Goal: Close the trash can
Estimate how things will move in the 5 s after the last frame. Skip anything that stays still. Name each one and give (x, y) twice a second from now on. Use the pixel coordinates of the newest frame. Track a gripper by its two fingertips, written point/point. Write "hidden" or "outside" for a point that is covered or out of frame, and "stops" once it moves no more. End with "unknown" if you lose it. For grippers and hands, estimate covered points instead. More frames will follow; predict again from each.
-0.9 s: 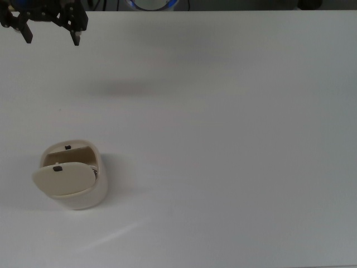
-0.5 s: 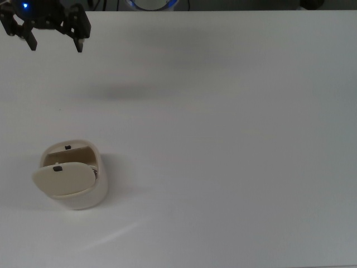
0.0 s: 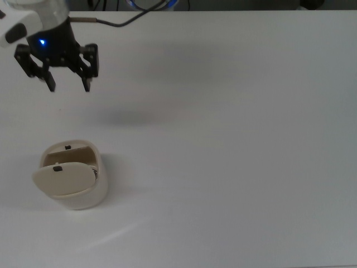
beige trash can lid: (65, 179) (65, 179) (65, 179) (64, 178) (65, 173) (67, 168) stops
gripper: (55, 89)/(87, 90) (67, 135)/(75, 136) (57, 161)/(58, 161) (57, 174)/(57, 174) (64, 168)/(64, 168) (73, 157)/(73, 157) (73, 155)/(73, 155) (69, 154)/(69, 154) (69, 154)/(69, 154) (54, 139)/(65, 140) (46, 70)/(80, 74)

